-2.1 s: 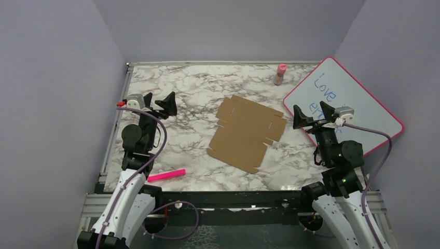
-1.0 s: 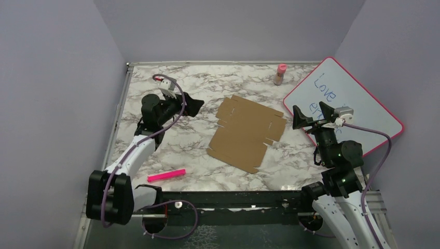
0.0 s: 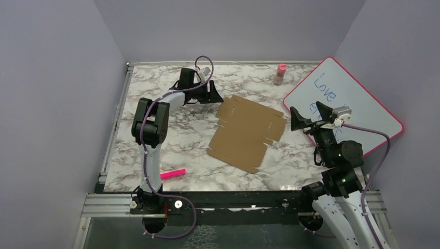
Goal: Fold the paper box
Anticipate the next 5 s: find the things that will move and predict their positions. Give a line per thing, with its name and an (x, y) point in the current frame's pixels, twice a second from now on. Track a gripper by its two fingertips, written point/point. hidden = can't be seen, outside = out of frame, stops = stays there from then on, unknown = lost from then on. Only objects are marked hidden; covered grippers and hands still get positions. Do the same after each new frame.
flat brown cardboard box blank: (245, 133) (245, 133) (247, 137) (243, 145) (236, 150) (232, 148) stops
robot's left gripper: (215, 101)/(222, 100) (220, 104)/(223, 104) (221, 109)/(221, 109) (211, 125)/(211, 125) (197, 133)/(197, 133) (190, 127)/(198, 124) (194, 115)/(203, 110) (197, 116)/(205, 111) (199, 116)/(207, 110) (201, 115)/(209, 109) (207, 112)/(215, 106)
robot's right gripper: (293, 106)/(316, 101) (292, 106)/(316, 101) (291, 106)/(315, 101) (281, 109)/(302, 102) (267, 107)/(285, 100) (254, 114)/(268, 110) (246, 118)/(259, 116) (236, 119)/(247, 119) (231, 121)/(241, 121) stops

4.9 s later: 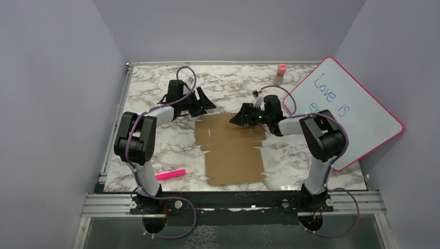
robot's left gripper: (207, 111)/(215, 106) (200, 111)/(210, 106) (200, 116)/(210, 111) (201, 115)/(210, 111) (207, 112)/(213, 110) (211, 111)/(217, 109) (198, 112)/(206, 109) (201, 115)/(206, 113) (203, 115)/(204, 115) (206, 114)/(207, 113) (207, 113)/(210, 113)

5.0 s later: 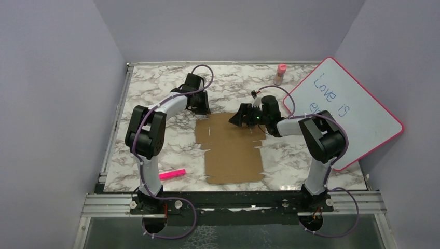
robot's left gripper: (207, 113)/(210, 113) (210, 113)/(213, 113) (205, 111)/(213, 110) (194, 124)/(204, 122) (197, 144)/(207, 141) (202, 145)/(212, 142) (208, 141)/(215, 139) (211, 141)/(219, 139) (202, 148)/(208, 145) (207, 146)/(208, 145) (213, 143)/(214, 143)
robot's right gripper: (230, 120)/(241, 119) (230, 120)/(242, 119) (231, 120)/(242, 119) (232, 120)/(244, 119) (232, 134)/(242, 133) stops

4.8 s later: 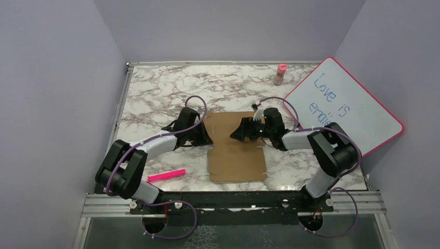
robot's left gripper: (212, 142)/(213, 142) (216, 144)/(217, 144) (210, 136)/(220, 137) (218, 114)/(231, 114) (225, 119)/(236, 120) (226, 121)/(237, 122) (226, 122)/(237, 122) (226, 122)/(237, 122) (226, 122)/(237, 122) (225, 123)/(236, 125) (227, 133)/(238, 135)
robot's right gripper: (231, 136)/(241, 133) (231, 135)/(241, 133) (232, 134)/(243, 131) (240, 111)/(254, 109) (252, 108)/(265, 110) (249, 109)/(259, 110) (251, 110)/(257, 111) (243, 115)/(249, 115) (242, 113)/(251, 112) (256, 129)/(267, 130) (256, 136)/(266, 137)

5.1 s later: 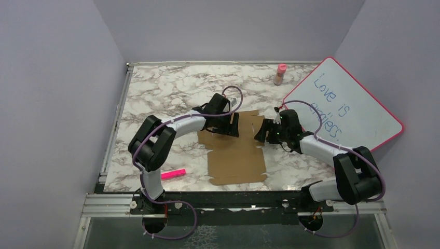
robot's left gripper: (227, 134)/(238, 136) (227, 135)/(238, 137) (227, 135)/(238, 137) (228, 134)/(239, 136) (228, 134)/(239, 136) (228, 134)/(239, 136) (229, 134)/(240, 136) (229, 134)/(240, 136) (227, 133)/(239, 135) (199, 118)/(212, 116) (195, 126)/(205, 123)
robot's right gripper: (256, 137)/(266, 138) (254, 140)/(264, 141) (253, 144)/(262, 145) (248, 140)/(256, 141) (251, 138)/(260, 139) (256, 149)/(265, 150) (252, 147)/(260, 148) (249, 145)/(256, 145) (251, 134)/(260, 133) (241, 130)/(249, 129) (235, 129)/(243, 128)

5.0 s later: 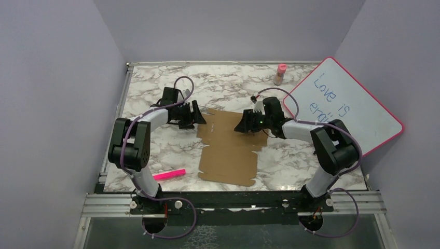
robot's left gripper: (195, 126)/(205, 122) (197, 127)/(205, 124) (202, 125)/(203, 125) (207, 123)/(207, 123) (209, 125)/(209, 125) (210, 125)/(210, 125) (210, 125)/(210, 125) (197, 122)/(205, 124) (211, 120)/(223, 121) (220, 130)/(231, 131) (221, 130)/(232, 130)
robot's right gripper: (235, 129)/(243, 128) (234, 131)/(242, 130) (234, 131)/(241, 130) (234, 131)/(241, 130) (234, 132)/(241, 131) (234, 132)/(240, 131) (234, 133)/(241, 132) (239, 128)/(249, 126) (260, 129)/(273, 131) (262, 136)/(268, 138) (261, 123)/(262, 123)

